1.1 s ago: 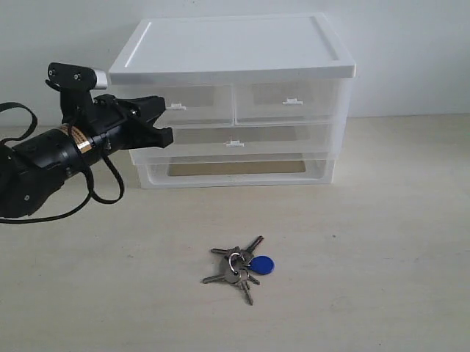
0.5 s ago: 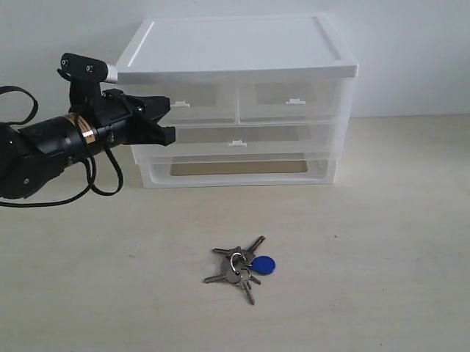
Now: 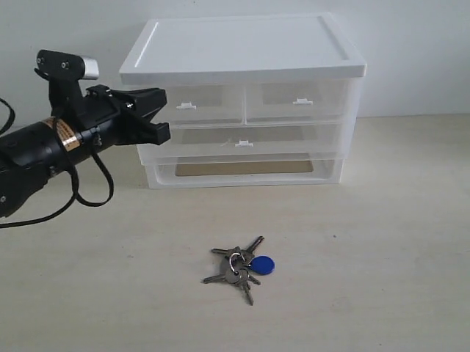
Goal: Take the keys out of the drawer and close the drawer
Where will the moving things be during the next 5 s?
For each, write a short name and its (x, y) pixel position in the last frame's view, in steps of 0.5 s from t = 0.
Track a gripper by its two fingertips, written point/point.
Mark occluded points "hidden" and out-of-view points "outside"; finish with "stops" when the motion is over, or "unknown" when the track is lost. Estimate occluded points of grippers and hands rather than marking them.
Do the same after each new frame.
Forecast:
robot's left gripper: (166, 94)/(168, 95) (112, 74)/(114, 75) outside outside outside outside outside outside outside stops

